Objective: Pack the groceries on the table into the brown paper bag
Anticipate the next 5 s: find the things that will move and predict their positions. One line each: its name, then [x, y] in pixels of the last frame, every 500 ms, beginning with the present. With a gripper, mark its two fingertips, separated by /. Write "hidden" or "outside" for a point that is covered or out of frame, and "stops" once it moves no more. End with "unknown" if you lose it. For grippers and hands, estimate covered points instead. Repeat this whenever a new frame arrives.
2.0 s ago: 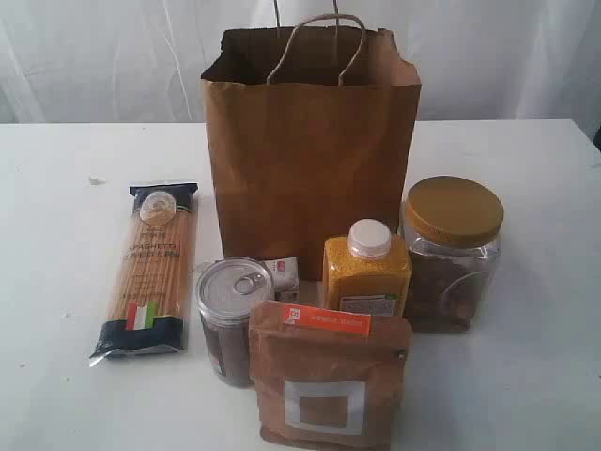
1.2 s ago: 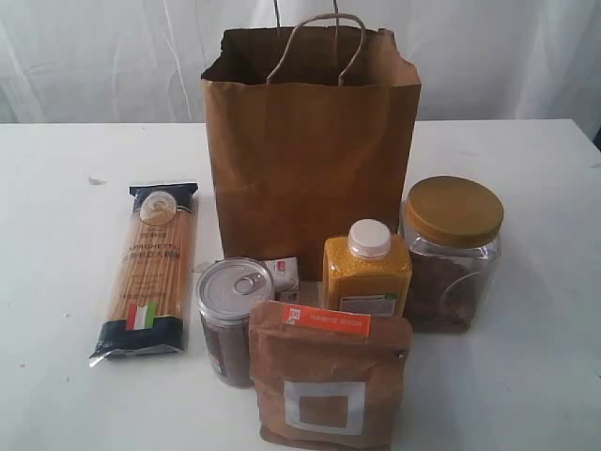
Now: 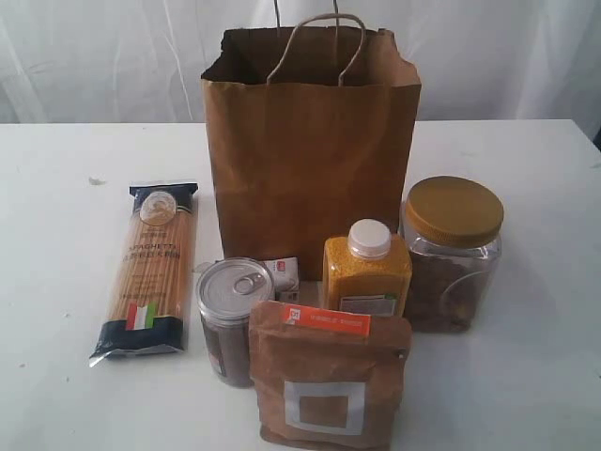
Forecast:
clear jar with gold lid: [451, 254] [451, 254] [451, 254] [451, 254] [451, 254] [453, 257] [463, 276] [470, 293] stops
robot's right gripper: outside outside outside outside [550, 138]/[550, 138] [469, 145]/[470, 145] [483, 235]/[483, 235] [596, 185]/[596, 185] [569, 314]/[569, 314] [506, 408]/[506, 408] [508, 420]/[509, 420]

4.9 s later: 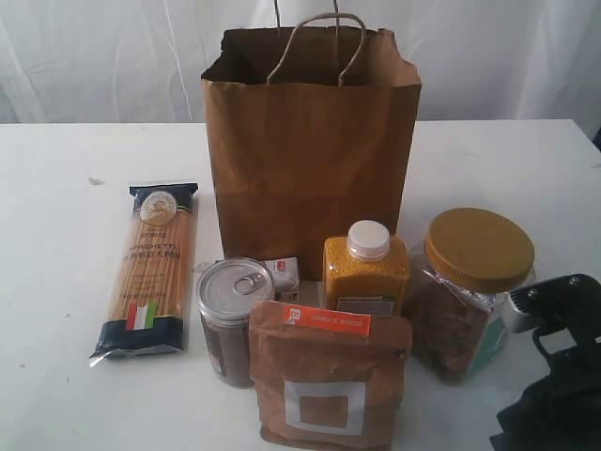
robot's right gripper: [507, 426]/[507, 425] [488, 423]/[538, 394] [498, 395]/[559, 352] [495, 388]/[558, 348] [479, 393]/[559, 351] [481, 366]/[563, 323] [468, 364]/[543, 314] [442, 409]/[509, 355] [467, 416]/[547, 353] [463, 390]/[546, 328] [454, 371]/[539, 319]

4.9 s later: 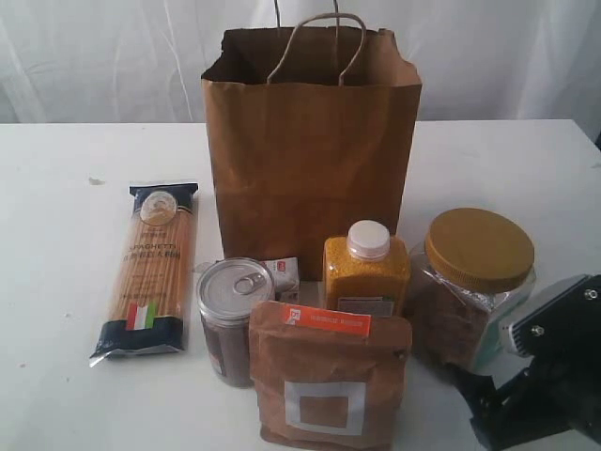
clear jar with gold lid: [470, 293] [469, 292] [452, 284] [449, 282] [448, 280] [444, 281] [439, 282] [457, 283] [487, 279] [522, 286] [549, 266]
yellow grain bottle with white cap: [366, 287] [366, 287] [352, 286] [349, 286] [349, 286] [345, 286] [339, 286] stops
robot's right gripper: [456, 375]/[540, 320] [444, 350]/[528, 300] [419, 322]/[503, 286] [414, 325]/[499, 305] [432, 326]/[508, 275] [397, 340]/[463, 289] [397, 337]/[464, 303] [414, 332]/[478, 320] [466, 300]/[543, 293] [503, 327]/[586, 321] [536, 320]/outside

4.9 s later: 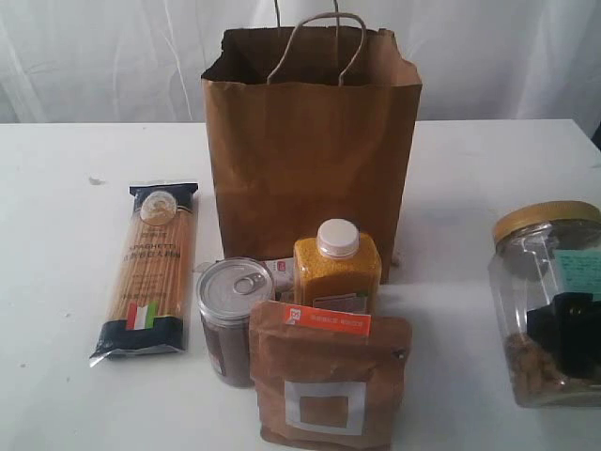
clear jar with gold lid: [558, 304] [511, 114] [446, 0] [371, 0] [337, 4] [326, 16] [325, 35] [325, 43] [326, 49] [327, 54] [327, 58]
robot's right gripper: [532, 322]/outside [490, 103]/[581, 85] outside outside outside [296, 29]/[359, 7] [314, 69]/[369, 30] [315, 73]/[369, 34] [314, 71]/[370, 36] [313, 85]/[367, 50] [313, 90]/[367, 56]

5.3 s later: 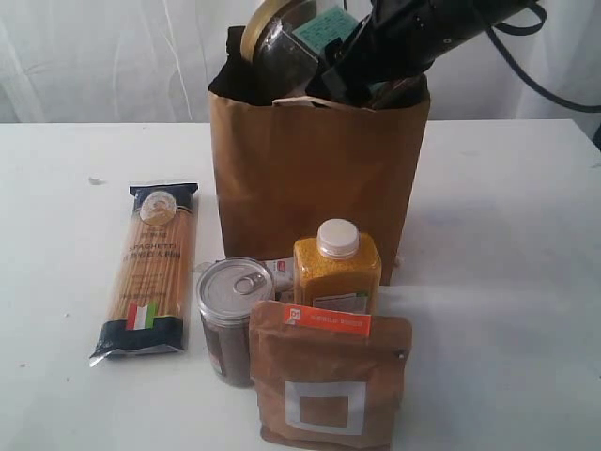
robot's right gripper: [313, 94]/[367, 60] [313, 97]/[367, 64] [308, 100]/[374, 58] [308, 101]/[374, 59] [343, 12]/outside [377, 206]/[432, 143] [352, 234]/[352, 234] [397, 264]/[397, 264] [360, 264]/[358, 196] [345, 284]/[345, 208] [339, 297]/[339, 226]

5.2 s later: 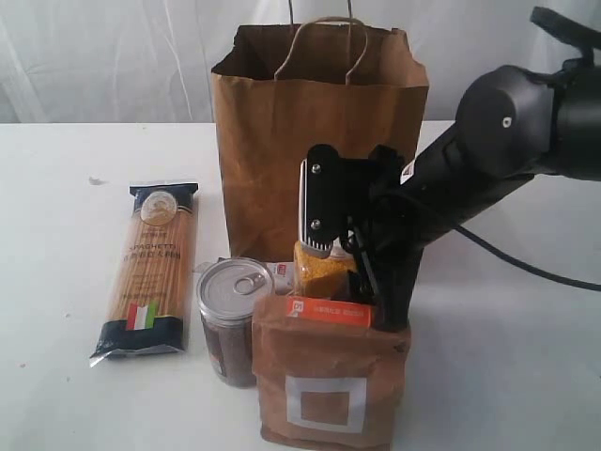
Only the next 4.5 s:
yellow grain bottle with white cap: [337, 286] [337, 284] [338, 282] [338, 280] [351, 227] [372, 139] hidden hidden hidden [316, 75]
robot's right gripper: [338, 301]/[338, 231] [334, 287]/[339, 234] [330, 280]/[341, 231] [338, 265]/[348, 226] [345, 207]/[365, 164] [351, 97]/[391, 62] outside outside outside [296, 28]/[330, 19]

